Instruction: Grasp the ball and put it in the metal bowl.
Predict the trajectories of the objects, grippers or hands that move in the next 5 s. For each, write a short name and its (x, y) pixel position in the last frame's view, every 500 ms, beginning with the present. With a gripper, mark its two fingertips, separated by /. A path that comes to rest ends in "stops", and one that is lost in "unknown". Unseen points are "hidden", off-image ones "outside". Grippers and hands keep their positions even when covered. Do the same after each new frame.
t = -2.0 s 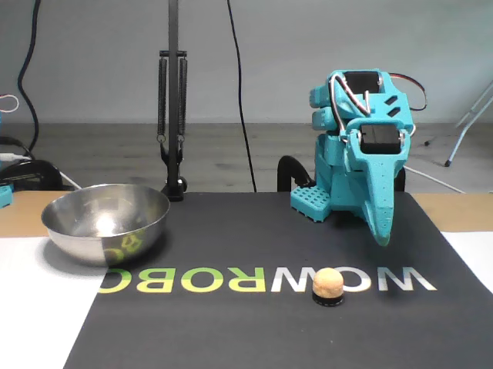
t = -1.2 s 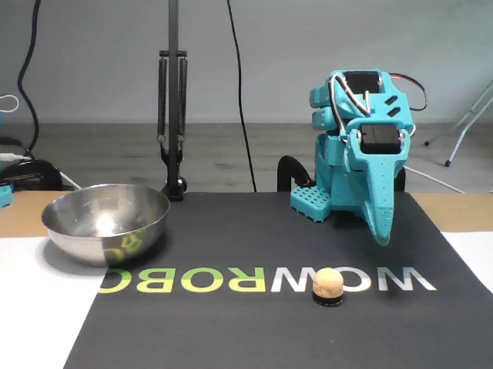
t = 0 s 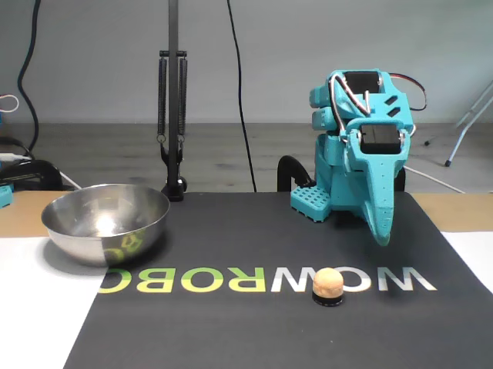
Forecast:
turquoise robot gripper: (381, 240)/(384, 244) (381, 240)/(384, 244) (381, 240)/(384, 244) (381, 240)/(384, 244) (382, 240)/(385, 244) (382, 240)/(385, 245) (381, 229)/(384, 234) (379, 202)/(382, 205) (377, 174)/(380, 177) (380, 175)/(383, 178) (380, 188)/(383, 190)

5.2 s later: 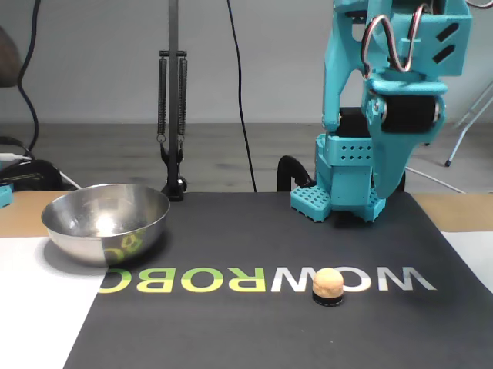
turquoise robot gripper: (380, 195)/(382, 198) (376, 194)/(379, 197) (368, 196)/(373, 198) (364, 197)/(370, 200) (359, 200)/(365, 203) (350, 205)/(356, 208) (336, 216)/(343, 218) (327, 229)/(336, 231) (320, 233)/(334, 237) (313, 238)/(332, 244) (313, 247)/(331, 253)

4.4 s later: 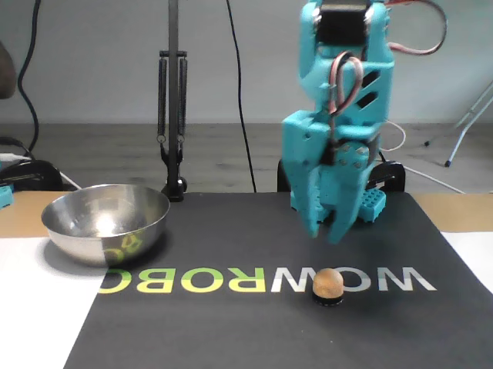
turquoise robot gripper: (313, 236)/(332, 242) (313, 245)/(331, 251) (313, 254)/(330, 261) (313, 255)/(336, 263) (313, 256)/(342, 266) (312, 260)/(344, 271) (312, 264)/(344, 276) (311, 273)/(343, 285) (312, 278)/(344, 290) (313, 280)/(346, 292) (315, 282)/(348, 294)

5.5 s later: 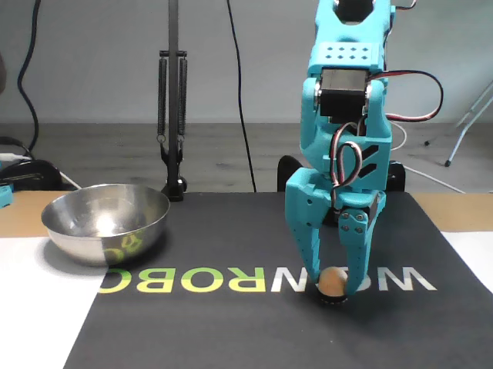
tan ball with black base: (333, 284) (333, 284) (330, 271) (325, 230) (306, 201) (265, 190) (238, 182) (216, 175) (185, 173) (143, 173) (113, 179)
turquoise robot gripper: (316, 282)/(349, 294) (316, 282)/(349, 294) (313, 268)/(347, 282) (307, 227)/(342, 240) (289, 197)/(321, 211) (250, 184)/(276, 199) (225, 177)/(246, 192) (207, 170)/(219, 185) (181, 167)/(184, 183) (144, 166)/(138, 182) (115, 171)/(106, 188)

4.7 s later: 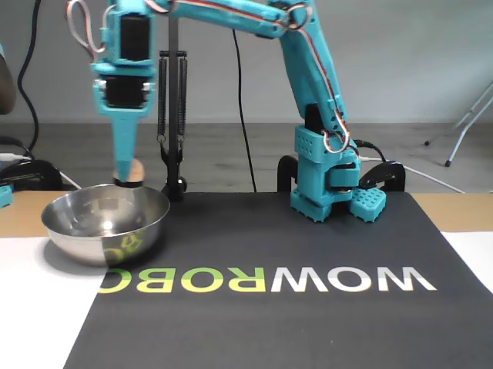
tan ball with black base: (129, 172) (103, 183) (103, 187) (103, 190) (105, 195) (105, 197) (101, 197) (94, 199) stops
turquoise robot gripper: (130, 165)/(122, 181) (106, 175)/(96, 192) (106, 178)/(95, 196) (106, 182)/(95, 200) (109, 186)/(94, 205) (111, 188)/(91, 206) (110, 189)/(84, 204) (106, 192)/(76, 203) stops

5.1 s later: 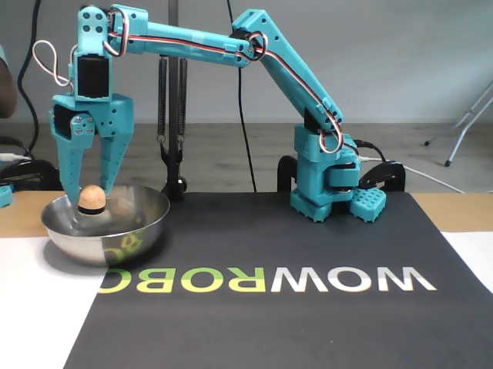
tan ball with black base: (92, 199) (91, 199) (91, 199) (91, 199) (93, 211) (99, 227) (111, 226) stops
turquoise robot gripper: (105, 194)/(74, 203) (105, 194)/(73, 204) (105, 194)/(73, 204) (105, 194)/(73, 204) (104, 195)/(71, 204) (104, 196)/(69, 204) (106, 196)/(72, 205) (108, 196)/(76, 205) (118, 196)/(95, 202) (127, 197)/(114, 199) (132, 197)/(125, 197)

